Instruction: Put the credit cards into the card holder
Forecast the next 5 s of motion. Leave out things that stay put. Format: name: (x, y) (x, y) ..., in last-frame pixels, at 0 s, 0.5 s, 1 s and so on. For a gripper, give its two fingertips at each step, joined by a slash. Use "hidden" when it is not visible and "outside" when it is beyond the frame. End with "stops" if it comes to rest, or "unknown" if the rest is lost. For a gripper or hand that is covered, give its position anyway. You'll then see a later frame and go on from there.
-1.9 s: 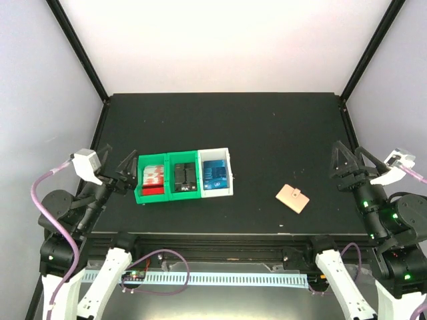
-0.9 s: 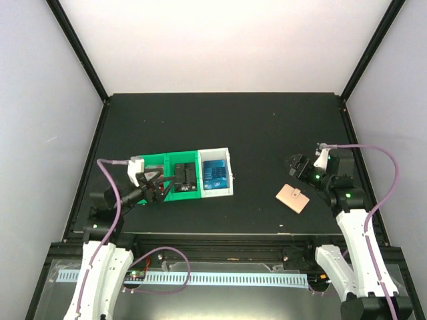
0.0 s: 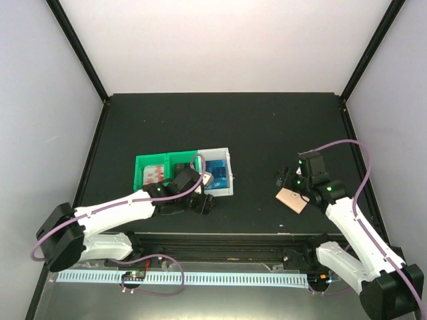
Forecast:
green and white three-compartment card bin: (183, 175) (183, 175) (181, 168) (175, 163) stops
tan card holder: (292, 199) (292, 199) (292, 199) (287, 201) (254, 212) (254, 212) (234, 209) (232, 209) (231, 208) (228, 207) (227, 207)
blue credit card: (215, 174) (215, 173) (211, 163) (205, 157) stops
left gripper: (213, 201)/(215, 205) (215, 198)/(212, 208) (219, 180)/(215, 192) (214, 176)/(212, 187) (212, 187)/(211, 192) (212, 193)/(212, 196) (210, 201)/(210, 204) (215, 202)/(215, 206) (220, 204)/(221, 207) stops
right gripper: (276, 175)/(279, 171) (272, 183)/(275, 177) (277, 186)/(280, 180) (277, 191)/(282, 185) (252, 200)/(257, 204) (255, 208)/(259, 211) (231, 212)/(235, 216) (225, 208)/(227, 213) (228, 210)/(230, 214) (228, 208)/(230, 213) (224, 205)/(226, 210)

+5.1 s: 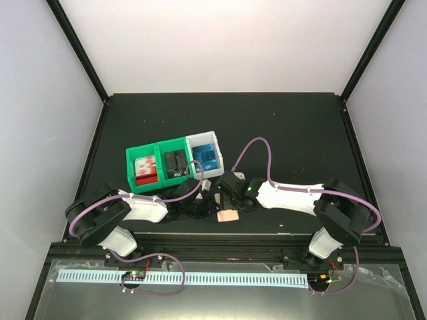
tan card holder: (227, 207) (225, 208) (224, 206) (223, 205) (223, 205) (222, 205) (223, 205) (220, 205) (216, 205) (217, 206) (221, 207)
left gripper: (220, 206)/(220, 209) (220, 207)/(220, 210) (219, 206)/(219, 208) (218, 205)/(218, 207) (218, 205)/(218, 207) (218, 202)/(218, 205) (218, 194)/(218, 197) (218, 195)/(218, 198) (217, 198)/(217, 201) (216, 201)/(216, 204) (215, 203)/(215, 205)

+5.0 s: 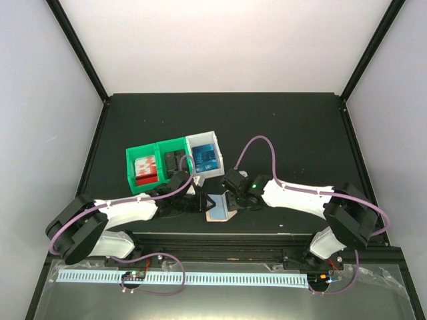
tan card holder: (221, 207) (222, 207) (220, 209) (221, 208) (223, 205) (225, 203) (226, 202) (226, 200) stops
left gripper: (216, 203)/(216, 205) (212, 200)/(212, 203) (211, 199)/(211, 202) (213, 200)/(213, 203) (215, 201)/(215, 204) (217, 202)/(217, 205) (211, 195)/(211, 198) (197, 173)/(196, 178) (189, 167)/(187, 175) (191, 162)/(187, 172) (198, 159)/(192, 169)
right gripper: (228, 206)/(230, 210) (229, 196)/(232, 199) (217, 206)/(220, 209) (217, 209)/(221, 213) (219, 210)/(223, 214) (221, 211)/(225, 215) (219, 206)/(224, 209) (219, 201)/(223, 205) (221, 189)/(224, 193) (230, 174)/(232, 179) (232, 164)/(233, 169)

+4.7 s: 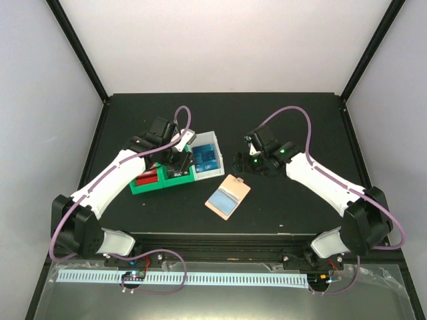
blue credit card: (205, 157) (205, 157) (205, 157) (205, 158) (206, 160) (206, 163) (206, 165) stops
left gripper: (192, 159)/(187, 169) (203, 159)/(196, 168) (213, 160)/(205, 167) (216, 161)/(207, 167) (215, 162)/(206, 168) (213, 165)/(204, 170) (211, 167)/(201, 171) stops
right gripper: (234, 167)/(236, 172) (230, 161)/(231, 166) (226, 154)/(227, 159) (224, 154)/(225, 159) (224, 156)/(224, 161) (225, 157)/(225, 162) (226, 160)/(228, 164) (226, 162)/(227, 166) (224, 164)/(226, 168) (226, 166)/(227, 171) (227, 167)/(228, 172)

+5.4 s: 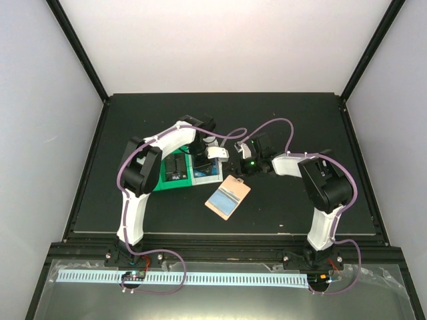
right gripper: (228, 167)/(229, 172) (228, 169)/(229, 173) (228, 169)/(230, 173) (225, 169)/(226, 173) (220, 169)/(222, 173) stops

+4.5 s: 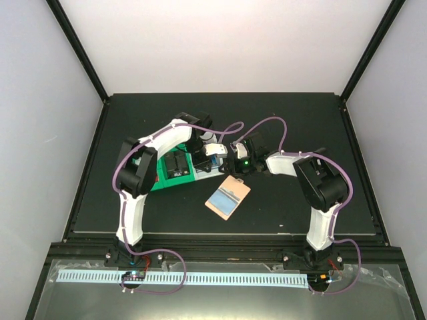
blue credit card: (206, 160) (206, 158) (206, 149) (209, 127) (211, 115) (211, 122) (210, 123) (225, 153) (235, 183) (233, 192) (230, 199)
left gripper: (208, 168)/(206, 169) (207, 164)/(204, 165) (206, 152)/(204, 153) (208, 127)/(208, 128) (212, 113)/(212, 115) (210, 119)/(210, 121) (210, 120)/(210, 122) (204, 151)/(204, 155) (209, 189)/(209, 193) (209, 197)/(209, 200) (207, 201)/(207, 204)
right gripper: (219, 168)/(220, 172) (219, 168)/(221, 172) (223, 160)/(224, 164) (227, 138)/(227, 142) (222, 121)/(223, 124) (219, 118)/(219, 121) (214, 122)/(215, 125) (227, 153)/(228, 155) (236, 181)/(236, 183) (234, 190)/(235, 192) (231, 197)/(232, 199)

